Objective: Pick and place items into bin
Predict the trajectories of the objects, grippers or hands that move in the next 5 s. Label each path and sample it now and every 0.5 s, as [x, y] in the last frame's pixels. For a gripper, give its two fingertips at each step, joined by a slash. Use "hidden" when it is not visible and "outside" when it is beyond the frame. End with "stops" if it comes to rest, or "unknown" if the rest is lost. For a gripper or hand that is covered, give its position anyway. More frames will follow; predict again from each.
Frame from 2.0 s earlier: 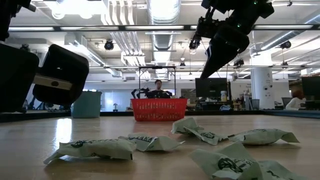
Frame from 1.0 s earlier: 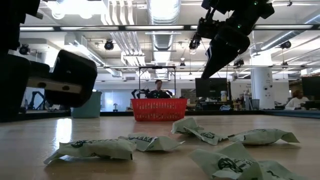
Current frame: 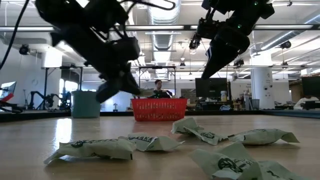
pale green snack packet: [144, 93] [153, 93] hidden hidden hidden hidden hidden hidden hidden hidden hidden
pale green snack packet: [186, 127] [186, 127] [186, 127] [186, 127] [186, 127] [189, 128] [194, 131] [195, 131] [179, 114] [162, 85] [165, 86]
pale green snack packet: [208, 136] [208, 136] [208, 136] [208, 136] [208, 136] [213, 136] [220, 136] stops
robot's left gripper: [138, 92]/[138, 92] [146, 91]/[146, 91] [145, 90]/[145, 94] [128, 69]/[125, 74] [113, 39]/[107, 41] [109, 39]/[103, 41] stops
robot's right gripper: [204, 79]/[203, 80] [207, 83]/[206, 83] [207, 84]/[207, 85] [204, 89]/[199, 93] [197, 103]/[190, 106] [188, 127]/[178, 129] [198, 134]/[186, 136] [194, 135]/[189, 135] [172, 113]/[172, 113] [152, 81]/[152, 81] [165, 87]/[165, 87]

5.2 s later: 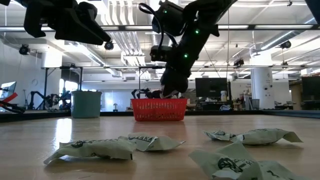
pale green snack packet: [93, 150] [93, 150] [93, 150] [93, 150] [93, 150] [93, 150] [93, 150] [94, 149] [103, 136] [123, 103] [140, 77]
robot's left gripper: [109, 39]/[103, 42] [109, 39]/[103, 42] [109, 39]/[103, 42] [98, 45]/[75, 43] [100, 76]/[60, 78] [116, 112]/[73, 118] [109, 126]/[65, 134] [101, 143]/[57, 153] [86, 147]/[84, 148] [110, 114]/[110, 114] [136, 73]/[136, 73]
robot's right gripper: [165, 94]/[165, 94] [167, 96]/[167, 95] [176, 71]/[178, 68] [206, 68]/[204, 67] [211, 64]/[209, 63] stops

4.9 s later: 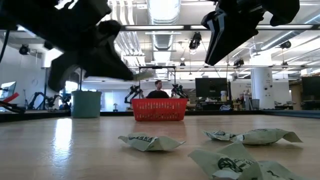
pale green snack packet: [139, 76] [143, 79] [147, 82] hidden hidden hidden hidden hidden hidden hidden hidden
pale green snack packet: [221, 136] [221, 136] [221, 136] [221, 136] [221, 136] [221, 136] [221, 136] [221, 136] [219, 136] [213, 124] [193, 97]
robot's left gripper: [132, 79]/[132, 79] [142, 79]/[142, 79] [142, 83]/[142, 83] [142, 81]/[142, 86] [143, 79]/[143, 85] [142, 80]/[141, 87] [139, 83]/[138, 89] [137, 80]/[136, 86] [137, 79]/[136, 85] [137, 79]/[135, 85] [130, 63]/[129, 69]
robot's right gripper: [211, 64]/[209, 63] [210, 63]/[208, 63] [210, 63]/[208, 63] [209, 62]/[207, 62] [223, 78]/[219, 80] [225, 90]/[219, 91] [224, 100]/[209, 102] [224, 127]/[209, 126] [220, 137]/[208, 135] [213, 132]/[211, 132] [191, 98]/[190, 98]

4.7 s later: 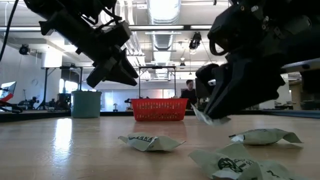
pale green snack packet: [210, 117] [181, 84] [164, 76] [164, 84] hidden hidden hidden hidden hidden hidden hidden
pale green snack packet: [151, 143] [151, 143] [151, 143] [151, 143] [151, 143] [151, 143] [151, 143] [151, 143] [153, 141] [159, 122] [166, 100]
robot's left gripper: [136, 77]/[135, 83] [120, 49]/[118, 53] [103, 29]/[99, 30] [103, 33]/[98, 35] [103, 35]/[90, 36] [124, 37]/[103, 37] [155, 80]/[131, 85] [165, 121]/[145, 126] [156, 141]/[135, 146] [152, 142]/[142, 144] [158, 111]/[157, 111]
robot's right gripper: [208, 118]/[207, 118] [179, 79]/[179, 79] [168, 76]/[168, 76] [167, 85]/[168, 84] [174, 78]/[176, 75] [204, 67]/[201, 68] [224, 68]/[219, 70] stops

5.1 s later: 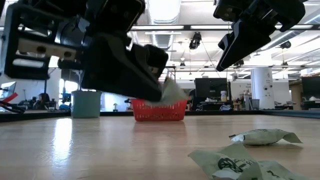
pale green snack packet: [167, 95] [165, 87] [159, 84] [155, 89] hidden hidden hidden hidden hidden hidden hidden
pale green snack packet: [266, 137] [266, 137] [266, 137] [266, 137] [266, 137] [266, 137] [266, 137] [266, 137] [262, 137] [250, 127] [209, 84]
robot's left gripper: [161, 100]/[160, 100] [160, 87]/[160, 87] [155, 84]/[155, 84] [150, 89]/[150, 89] [144, 87]/[144, 93] [131, 43]/[131, 48] [115, 33]/[111, 37] stops
robot's right gripper: [222, 68]/[219, 70] [222, 68]/[219, 70] [221, 67]/[218, 69] [221, 68]/[218, 69] [218, 66]/[215, 68] [234, 99]/[225, 103] [261, 119]/[247, 122] [249, 121]/[236, 123] [250, 141]/[237, 141] [242, 137]/[240, 137] [192, 80]/[192, 80]

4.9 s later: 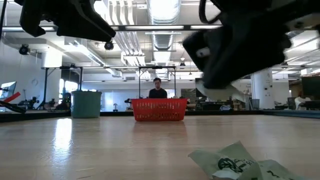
pale green snack packet: [220, 91] [166, 57] [170, 83] [174, 93] hidden hidden hidden hidden hidden hidden hidden
robot's left gripper: [114, 34]/[111, 38] [112, 37]/[109, 41] [112, 38]/[108, 42] [112, 38]/[108, 42] [112, 37]/[108, 42] [107, 24]/[93, 23] [141, 38]/[122, 42] [144, 37]/[128, 39] [143, 40]/[126, 42] [142, 41]/[126, 44] [142, 44]/[125, 46]
robot's right gripper: [206, 90]/[206, 90] [160, 54]/[160, 54] [162, 80]/[162, 80] [168, 93]/[168, 93] [170, 89]/[170, 87] [209, 49]/[206, 52] [287, 39]/[277, 45] outside outside outside outside

